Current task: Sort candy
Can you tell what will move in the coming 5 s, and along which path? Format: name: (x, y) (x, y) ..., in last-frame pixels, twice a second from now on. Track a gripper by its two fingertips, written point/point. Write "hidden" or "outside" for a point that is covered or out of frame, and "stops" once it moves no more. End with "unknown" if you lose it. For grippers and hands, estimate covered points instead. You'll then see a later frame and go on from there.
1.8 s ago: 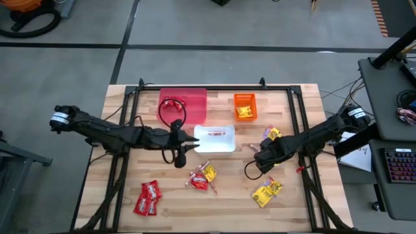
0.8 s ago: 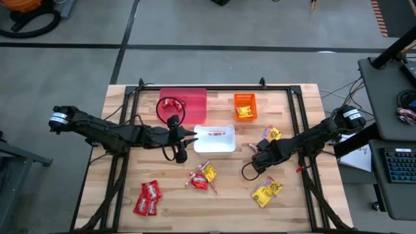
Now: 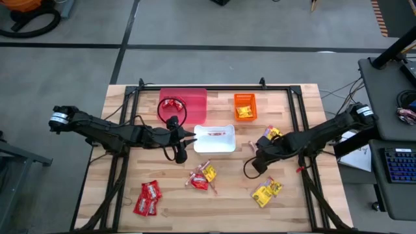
robot's left gripper: (196, 135)/(197, 139) (197, 135)/(198, 139) (198, 135)/(199, 139) (198, 135)/(199, 139) (198, 136)/(199, 139) (198, 136)/(199, 140) (198, 136)/(199, 140) (191, 144)/(192, 147) (173, 170)/(174, 173) (159, 186)/(162, 189) (153, 186)/(158, 192)
robot's right gripper: (261, 159)/(261, 159) (253, 142)/(253, 142) (247, 108)/(247, 108) (248, 101)/(248, 101) (247, 99)/(247, 99) (244, 100)/(248, 98) (236, 102)/(242, 99) (233, 128)/(236, 122) (232, 136)/(234, 129) stops

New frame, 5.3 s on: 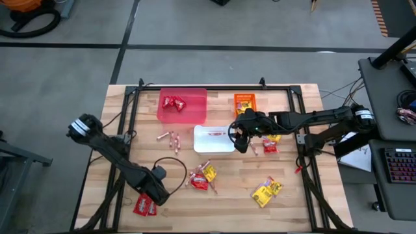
red candy packet: hidden hidden hidden hidden hidden hidden (161, 183) (175, 143) (186, 110) (185, 103) (187, 101)
robot's left gripper: (151, 186)/(157, 192) (155, 188)/(157, 189) (154, 190)/(155, 191) (148, 184)/(152, 189) (151, 185)/(155, 189) (154, 186)/(155, 186) (160, 180)/(160, 180) (175, 140)/(175, 140) (187, 101)/(187, 101) (184, 99)/(184, 99) (183, 96)/(184, 98)
robot's right gripper: (229, 135)/(231, 128) (228, 135)/(230, 128) (226, 138)/(229, 131) (222, 137)/(224, 130) (222, 137)/(224, 130) (222, 137)/(224, 130) (223, 137)/(224, 130) (226, 136)/(228, 129) (230, 140)/(231, 133) (231, 149)/(233, 142) (231, 148)/(232, 141)

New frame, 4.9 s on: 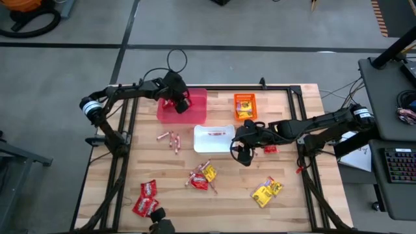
robot's left gripper: (184, 97)/(185, 98) (187, 101)/(188, 103) (193, 132)/(193, 135) (196, 148)/(196, 151) (190, 157)/(189, 160) (177, 152)/(176, 154) (174, 148)/(173, 150) (175, 147)/(174, 148) (175, 147)/(174, 149) (173, 144)/(173, 145) (166, 140)/(167, 142)
robot's right gripper: (231, 148)/(232, 141) (231, 148)/(232, 141) (231, 149)/(233, 142) (228, 150)/(229, 143) (226, 150)/(226, 142) (225, 149)/(225, 141) (224, 142)/(224, 135) (223, 141)/(224, 134) (226, 143)/(227, 136) (228, 151)/(229, 144) (229, 154)/(230, 147)

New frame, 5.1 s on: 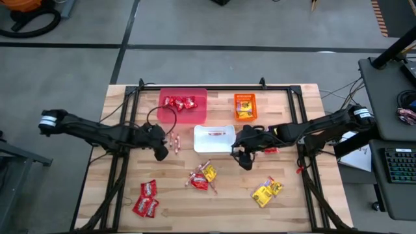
pink candy roll: hidden (163, 136) (164, 135) (176, 133) (188, 131) (199, 128) (209, 125) (210, 125) (211, 125) hidden hidden
robot's left gripper: (165, 140)/(167, 142) (161, 136)/(165, 141) (162, 138)/(165, 142) (163, 141)/(164, 141) (179, 133)/(179, 133) (201, 129)/(201, 129) (209, 124)/(209, 125) (211, 124)/(211, 125) (209, 125)/(210, 129) (195, 123)/(197, 129) (187, 121)/(190, 126)
robot's right gripper: (231, 154)/(232, 147) (232, 153)/(233, 147) (232, 153)/(233, 147) (233, 154)/(233, 147) (224, 153)/(224, 145) (213, 125)/(213, 117) (212, 125)/(212, 117) (212, 123)/(212, 120) (216, 127)/(216, 126) (223, 131)/(223, 130) (222, 135)/(222, 130)

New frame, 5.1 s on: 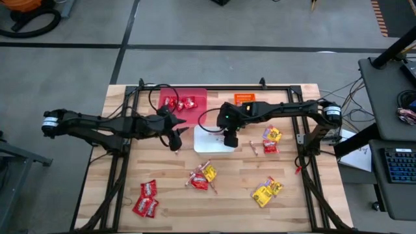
yellow and purple candy packet: (272, 134) (272, 134) (272, 134) (272, 134) (272, 134) (271, 133) hidden hidden hidden (244, 104) (244, 104)
robot's right gripper: (222, 134)/(222, 129) (246, 135)/(248, 130) (269, 140)/(272, 136) (267, 135)/(271, 132) (266, 136)/(269, 133) (266, 133)/(267, 133) (264, 121)/(264, 121) (244, 101)/(244, 101) (243, 100)/(243, 100) (242, 100)/(246, 96) (234, 110)/(237, 105)

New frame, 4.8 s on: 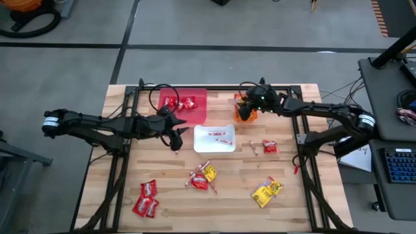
robot's right gripper: (237, 104)/(241, 99) (237, 103)/(240, 100) (240, 102)/(240, 102) (237, 96)/(237, 96) (232, 95)/(232, 95) (233, 100)/(233, 100) (235, 101)/(235, 101) (239, 101)/(239, 101) (240, 102)/(240, 102) (242, 102)/(242, 102) (239, 100)/(239, 100)

